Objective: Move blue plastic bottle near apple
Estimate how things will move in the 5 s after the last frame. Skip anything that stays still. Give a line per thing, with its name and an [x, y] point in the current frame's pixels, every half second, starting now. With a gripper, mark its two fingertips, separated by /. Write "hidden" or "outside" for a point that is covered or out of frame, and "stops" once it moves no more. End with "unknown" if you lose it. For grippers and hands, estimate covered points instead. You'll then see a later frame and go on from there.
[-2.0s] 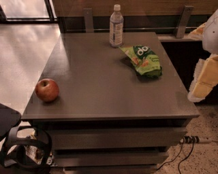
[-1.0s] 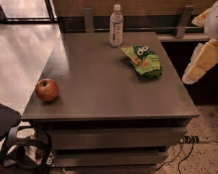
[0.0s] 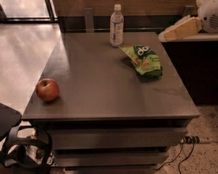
robot gripper: [161, 38]/[197, 1] [154, 18]/[184, 0] [149, 17]/[174, 0] [139, 17]/[161, 2] [129, 18]/[149, 4] [121, 19]/[138, 7] [116, 20]/[131, 11] [110, 22]/[124, 14] [105, 24]/[116, 17] [102, 25]/[111, 19] [103, 24]/[110, 19]

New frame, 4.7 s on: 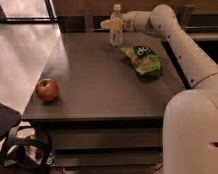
clear plastic bottle with blue label: [116, 28] [114, 28] [114, 25] [116, 21] [118, 17] [116, 23] [115, 29] [102, 42] [91, 50] [85, 58] [79, 68]
robot gripper: [102, 24]/[110, 19] [104, 23]/[110, 18] [106, 20]/[111, 15] [107, 17]/[112, 10] [109, 13]/[113, 6] [109, 18]/[113, 11] [109, 24]/[113, 17] [95, 39]/[100, 30] [84, 47]/[89, 38] [76, 55]/[81, 45] [68, 66]/[74, 55]

